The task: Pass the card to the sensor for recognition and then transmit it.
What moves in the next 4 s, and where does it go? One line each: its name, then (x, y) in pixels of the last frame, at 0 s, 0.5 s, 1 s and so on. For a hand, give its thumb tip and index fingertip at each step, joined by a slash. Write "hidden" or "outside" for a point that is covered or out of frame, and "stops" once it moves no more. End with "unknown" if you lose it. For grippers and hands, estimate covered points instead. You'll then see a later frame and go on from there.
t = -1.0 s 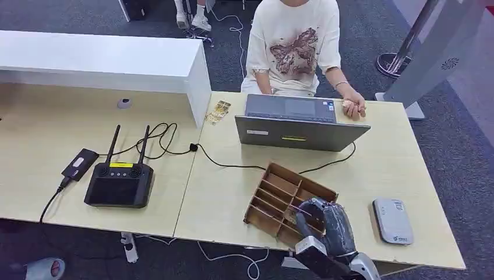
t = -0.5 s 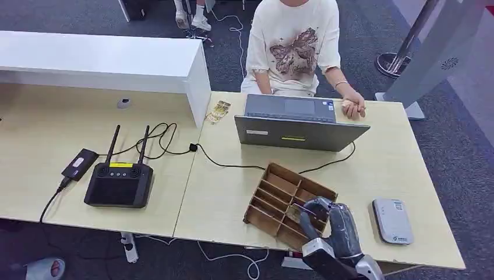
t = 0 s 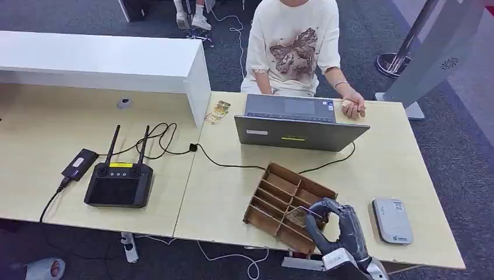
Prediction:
gold patterned card: (303, 217) (302, 202) (310, 185) (315, 159) (315, 126) (315, 93) (315, 73) hidden hidden
robot hand: (310, 217)/(313, 210) (310, 202)/(313, 195) (319, 186)/(322, 179) (324, 159)/(326, 152) (322, 124)/(325, 116) (320, 90)/(324, 81) (320, 68)/(324, 60) (322, 66)/(327, 58) (323, 65)/(328, 56)
human hand: (344, 105)/(349, 115) (344, 105)/(349, 115) (344, 105)/(349, 115) (344, 105)/(349, 115) outside outside outside outside (333, 95)/(340, 101)

